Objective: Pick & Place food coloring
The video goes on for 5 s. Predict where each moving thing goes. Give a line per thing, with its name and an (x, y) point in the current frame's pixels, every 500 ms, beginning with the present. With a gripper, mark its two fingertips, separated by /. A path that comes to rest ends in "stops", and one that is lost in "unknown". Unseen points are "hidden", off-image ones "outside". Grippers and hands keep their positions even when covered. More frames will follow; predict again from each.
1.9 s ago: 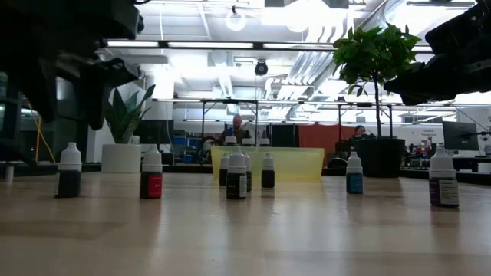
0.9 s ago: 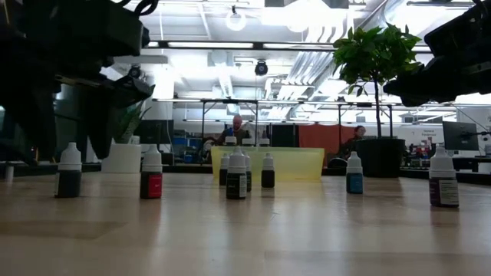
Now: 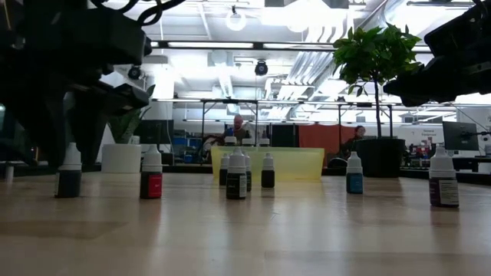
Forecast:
dark green food coloring bottle: (69, 171) (69, 171) (170, 72) (215, 92) (250, 111) (246, 126) (242, 141) (241, 146) (239, 149) (239, 151) hidden
robot's left gripper: (85, 167)/(56, 166) (75, 163)/(69, 163) (176, 69)/(176, 68) (238, 68)/(240, 66) (254, 115)/(256, 114) (249, 140)/(252, 140) (248, 152)/(250, 152) (242, 159)/(245, 160) (243, 160)/(245, 160) stops

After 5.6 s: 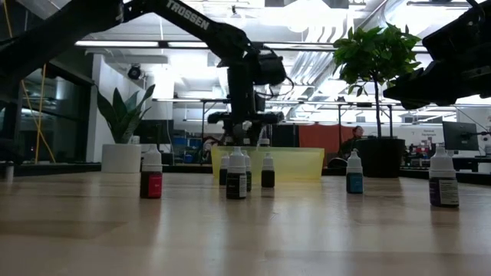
dark food coloring bottle: (226, 169) (226, 169) (226, 169) (226, 169) (226, 169) (226, 169) (226, 169) (226, 169) (231, 152) (239, 129) (246, 107)
robot's left gripper: (243, 150)/(253, 151) (250, 97)/(259, 95) (228, 78)/(225, 72) (222, 121)/(215, 119) (226, 149)/(216, 151) (230, 162)/(220, 165) (230, 170)/(220, 173) (230, 169)/(221, 172) (228, 170)/(224, 171) (239, 151)/(239, 151) (245, 108)/(248, 107)

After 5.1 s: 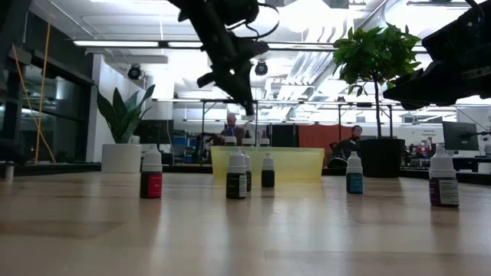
dark food coloring bottle: (248, 103) (261, 125) (274, 146) (269, 150) hidden hidden hidden hidden hidden hidden hidden
robot's left gripper: (247, 107)/(250, 106) (271, 125)/(274, 124) (274, 150)/(278, 150) (274, 157)/(278, 157) (273, 166)/(277, 166) (270, 166)/(280, 166) (277, 146)/(289, 145) (277, 102)/(287, 99) (257, 73)/(259, 67) (256, 52)/(247, 42) (273, 106)/(261, 101)

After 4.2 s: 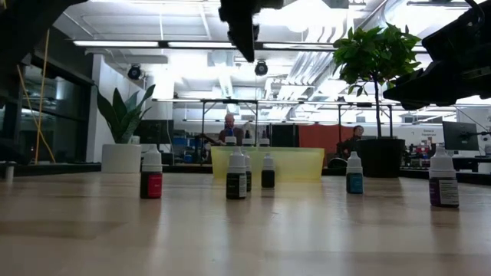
dark food coloring bottle: (268, 171) (268, 171) (268, 171) (268, 171) (268, 171) (269, 167) (273, 149) (278, 130) (275, 99) (266, 114) (260, 136)
robot's left gripper: (251, 63)/(249, 54) (262, 62)/(250, 52) (269, 128)/(257, 125) (270, 158)/(259, 159) (274, 165)/(263, 167) (275, 171)/(266, 172) (270, 171)/(268, 171) (279, 132)/(279, 132) (277, 93)/(280, 91) (258, 111)/(261, 110) (261, 141)/(265, 141)

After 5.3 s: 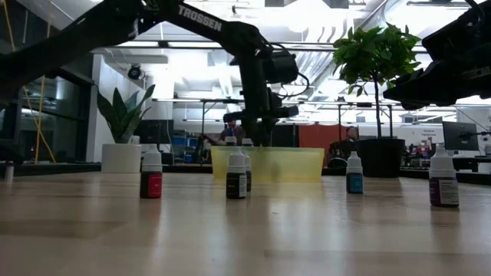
robot's left gripper: (261, 151)/(265, 151) (260, 158)/(264, 158) (260, 166)/(264, 166) (259, 166)/(264, 167) (256, 163)/(269, 164) (258, 141)/(271, 140) (274, 102)/(284, 98) (293, 87)/(298, 80) (320, 99)/(319, 93) (330, 144)/(329, 142) (356, 147)/(359, 145)

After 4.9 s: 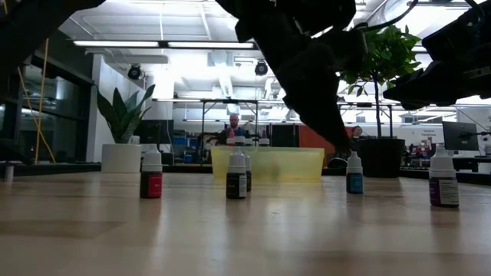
blue food coloring bottle: (354, 173) (354, 173) (354, 173) (349, 161) (341, 147) (334, 132) (320, 135) (305, 143) (296, 148) hidden hidden
robot's left gripper: (347, 150)/(348, 148) (352, 159)/(355, 158) (355, 163)/(359, 163) (354, 173)/(359, 174) (355, 174)/(357, 174) (341, 143)/(343, 142) (295, 112)/(298, 111) (285, 135)/(288, 134) (298, 146)/(301, 146) (296, 157)/(299, 157) (293, 164)/(297, 164)

